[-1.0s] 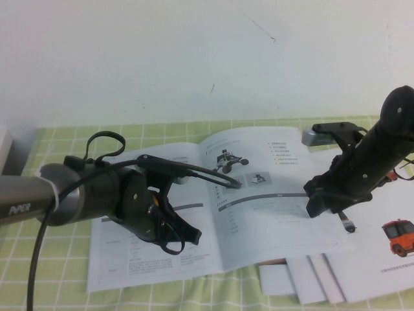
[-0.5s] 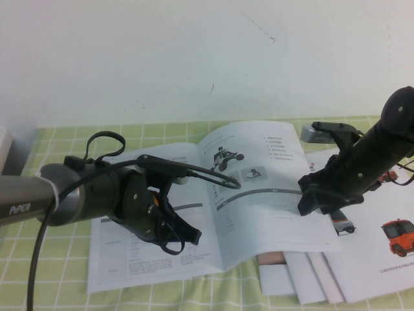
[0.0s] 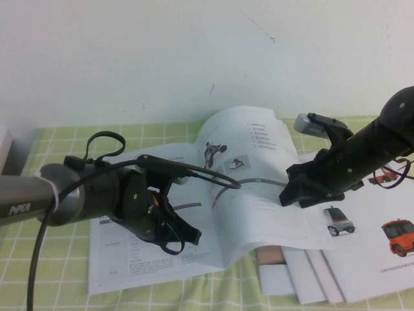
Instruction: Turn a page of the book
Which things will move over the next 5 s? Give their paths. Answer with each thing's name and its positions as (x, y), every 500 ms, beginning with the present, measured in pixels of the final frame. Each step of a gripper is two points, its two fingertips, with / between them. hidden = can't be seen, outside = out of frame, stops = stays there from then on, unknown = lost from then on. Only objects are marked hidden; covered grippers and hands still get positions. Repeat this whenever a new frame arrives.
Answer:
robot's left gripper: (185, 209)/(185, 209) (185, 209)/(185, 209) (182, 184)/(182, 184) (166, 127)/(166, 127) (240, 171)/(240, 171) (267, 220)/(268, 220) (249, 221)/(249, 221) (217, 214)/(217, 214) (194, 205)/(194, 205) (186, 169)/(186, 169) (189, 167)/(189, 167)
robot's right gripper: (287, 198)/(302, 200) (271, 186)/(284, 190) (265, 182)/(278, 186) (247, 177)/(256, 180) (224, 179)/(232, 181) (223, 175)/(230, 177) (219, 174)/(231, 176) (213, 166)/(226, 171) (225, 152)/(233, 159) (259, 176)/(260, 176) (310, 190)/(310, 190)

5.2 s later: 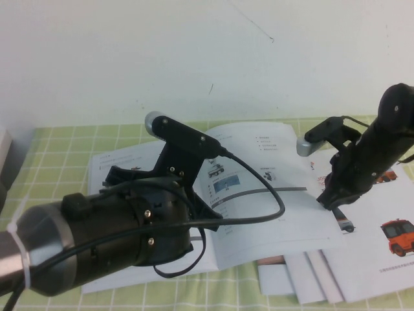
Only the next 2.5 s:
open white booklet: (213, 205) (213, 206) (213, 206) (213, 206) (222, 222) (234, 236)
robot's left gripper: (189, 167)/(189, 167) (186, 157)/(186, 157) (153, 107)/(153, 107) (132, 92)/(133, 92) (127, 94)/(127, 94) (116, 87)/(116, 87)
robot's right gripper: (329, 202)/(329, 202) (322, 165)/(322, 165) (258, 177)/(258, 176) (279, 193)/(279, 193) (289, 213)/(289, 213) (322, 243)/(322, 243)

